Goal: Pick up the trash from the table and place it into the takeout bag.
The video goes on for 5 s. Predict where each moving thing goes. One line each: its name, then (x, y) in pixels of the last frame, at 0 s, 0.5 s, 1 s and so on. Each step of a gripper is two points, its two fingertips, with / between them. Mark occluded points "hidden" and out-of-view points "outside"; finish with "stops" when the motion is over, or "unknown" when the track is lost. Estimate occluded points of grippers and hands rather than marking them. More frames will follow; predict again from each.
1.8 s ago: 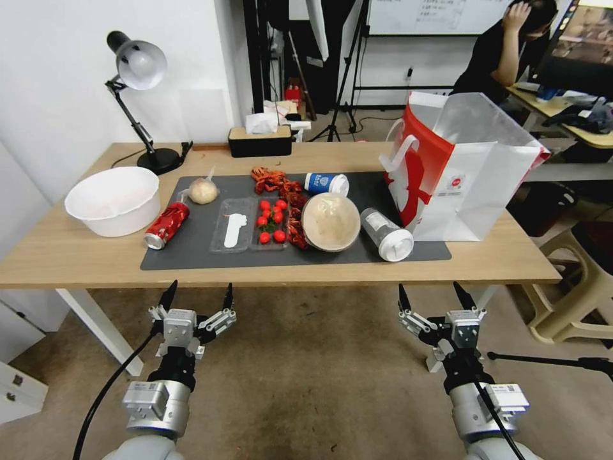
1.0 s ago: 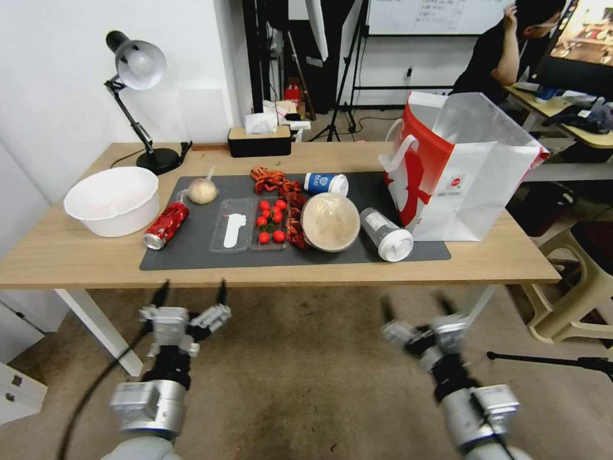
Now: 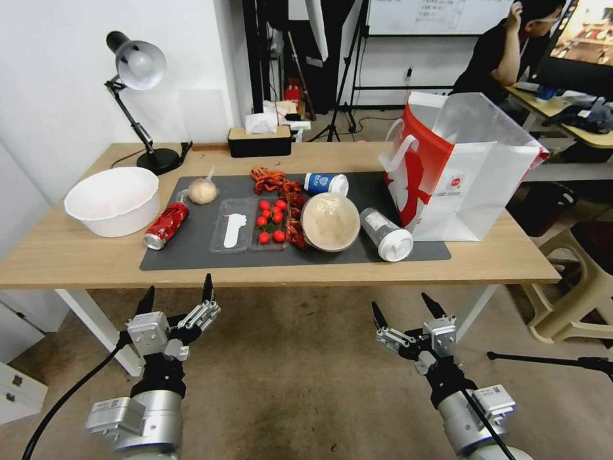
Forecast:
grey cup with white lid: (386, 235) (386, 235) (386, 235) (386, 235) (386, 235) (386, 234) (387, 222) (393, 193) (399, 164) (444, 109) hidden
robot's left gripper: (155, 287)/(209, 275) (157, 287)/(211, 277) (158, 290)/(212, 280) (155, 293)/(209, 283) (154, 299)/(208, 287) (153, 300)/(207, 288) (151, 301)/(205, 288) (150, 302)/(204, 288) (146, 301)/(201, 287) (144, 301)/(199, 286) (143, 305)/(197, 290)
robot's right gripper: (423, 293)/(375, 301) (421, 273)/(375, 284) (429, 230)/(388, 239) (423, 209)/(385, 219) (415, 220)/(378, 231) (406, 231)/(371, 240) (400, 234)/(373, 241) (405, 232)/(376, 240) (412, 208)/(378, 222) (462, 99)/(423, 109) (487, 103)/(439, 109)

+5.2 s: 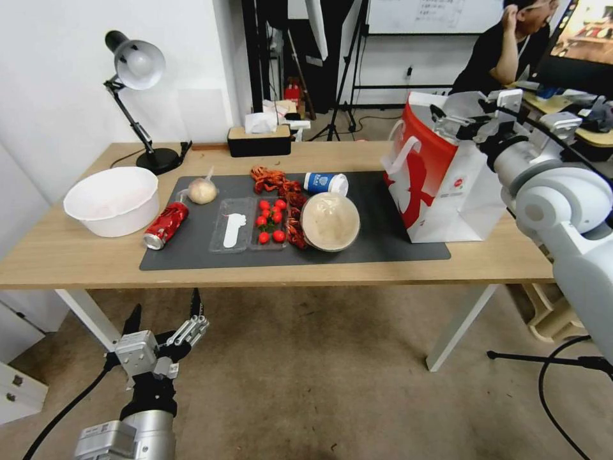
beige paper bowl: (330, 222) (330, 222) (330, 222) (330, 222) (330, 222) (330, 222) (330, 222) (330, 222) (324, 222) (332, 206) (403, 122)
robot's left gripper: (141, 305)/(196, 289) (141, 304)/(196, 289) (148, 306)/(202, 294) (154, 304)/(206, 293) (155, 305)/(208, 293) (154, 305)/(207, 293) (151, 307)/(204, 294) (149, 310)/(202, 296) (146, 312)/(199, 297) stops
robot's right gripper: (478, 94)/(431, 100) (453, 104)/(407, 110) (438, 197)/(392, 206) (436, 256)/(391, 260) (428, 271)/(385, 276) (378, 260)/(353, 245) (361, 252)/(344, 224) (351, 252)/(335, 224) (338, 245)/(332, 233) (344, 238)/(343, 238) (441, 138)/(441, 138)

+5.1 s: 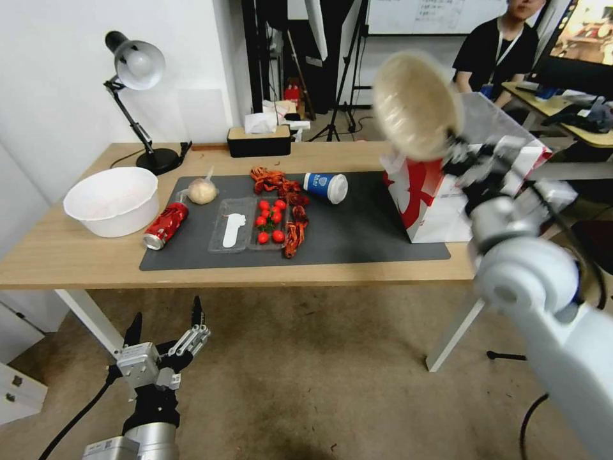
beige paper bowl: (417, 105) (477, 68) hidden hidden hidden hidden hidden hidden hidden hidden hidden
robot's right gripper: (464, 118)/(463, 118) (514, 89)/(507, 88) (511, 99)/(472, 96) (457, 134)/(412, 128) (431, 199)/(386, 202) (433, 259)/(389, 259) (425, 261)/(381, 262) (388, 212)/(350, 216) (355, 165)/(319, 168) (349, 156)/(316, 161) (347, 165)/(316, 177)

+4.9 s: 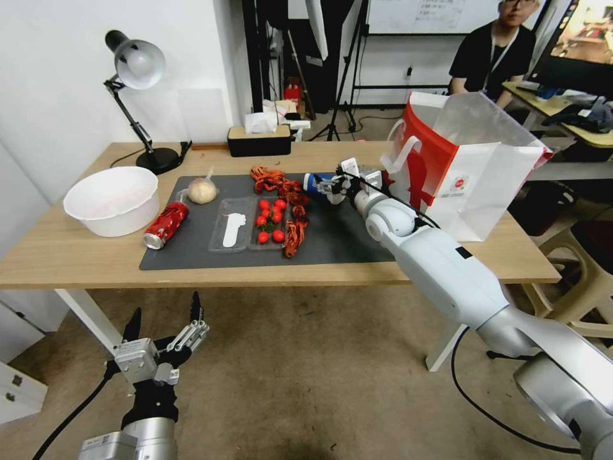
blue cup with white lid: (327, 187) (327, 187) (324, 187) (323, 183) (340, 136) hidden hidden hidden hidden hidden hidden
robot's right gripper: (346, 163)/(315, 175) (349, 171)/(319, 183) (343, 173)/(319, 183) (338, 181)/(319, 188) (350, 129)/(328, 136) (477, 53)/(440, 60) (495, 81)/(450, 88) (482, 94)/(428, 102) (429, 117)/(382, 119) (418, 190)/(374, 195) (430, 251)/(385, 253)

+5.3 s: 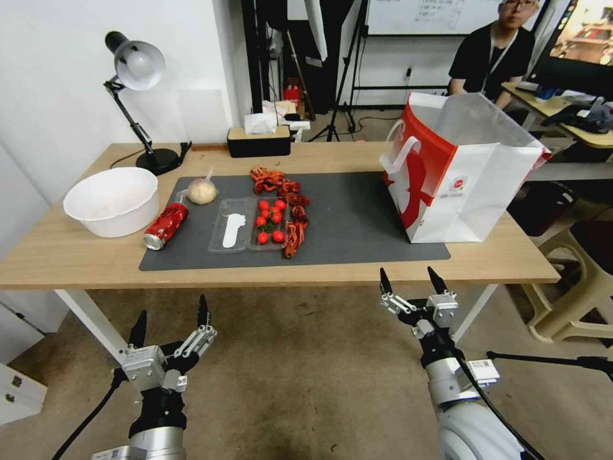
red soda can: (167, 225) (167, 225) (167, 225) (167, 225) (167, 225) (167, 225) (166, 225) (175, 215) (221, 168) (279, 115) (365, 70)
robot's left gripper: (147, 311)/(203, 296) (124, 288)/(180, 274) (123, 253)/(174, 248) (122, 220)/(166, 223) (138, 230)/(178, 231) (135, 227)/(174, 226) (145, 234)/(179, 230) (157, 234)/(175, 230) (197, 203)/(214, 202) (275, 122)/(293, 125) (307, 96)/(325, 98)
robot's right gripper: (429, 267)/(383, 268) (417, 262)/(372, 265) (414, 259)/(369, 263) (415, 264)/(370, 268) (417, 265)/(372, 270) (418, 265)/(372, 271) (417, 267)/(372, 273) (417, 271)/(372, 276) (420, 273)/(373, 278) stops

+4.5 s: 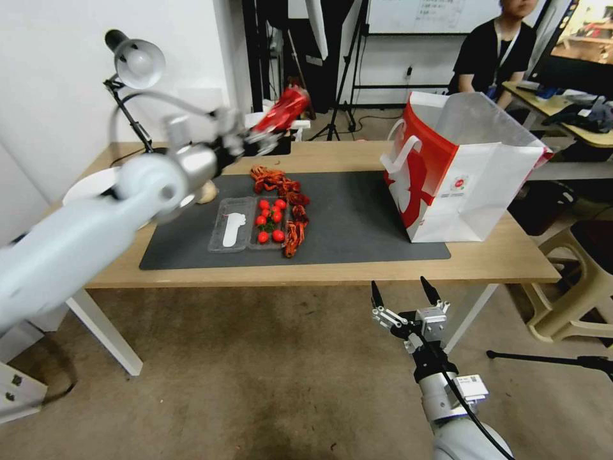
red soda can: (279, 115) (365, 70) (436, 68) (465, 88) (483, 100) hidden hidden hidden hidden hidden hidden
robot's left gripper: (275, 122)/(293, 125) (307, 96)/(325, 98) (362, 80)/(382, 83) (435, 83)/(456, 93) (455, 95)/(485, 117) (407, 89)/(444, 110) (334, 116)/(369, 134) (267, 154)/(304, 172) (227, 183)/(267, 198) (145, 257)/(197, 258) (147, 273)/(198, 271)
robot's right gripper: (422, 277)/(374, 281) (421, 277)/(374, 281) (422, 278)/(375, 281) (422, 282)/(375, 284) (422, 286)/(375, 289) (420, 287)/(373, 290) (420, 288)/(373, 291) (420, 290)/(373, 293) (419, 290)/(371, 294) (416, 291)/(368, 296) (417, 295)/(369, 300)

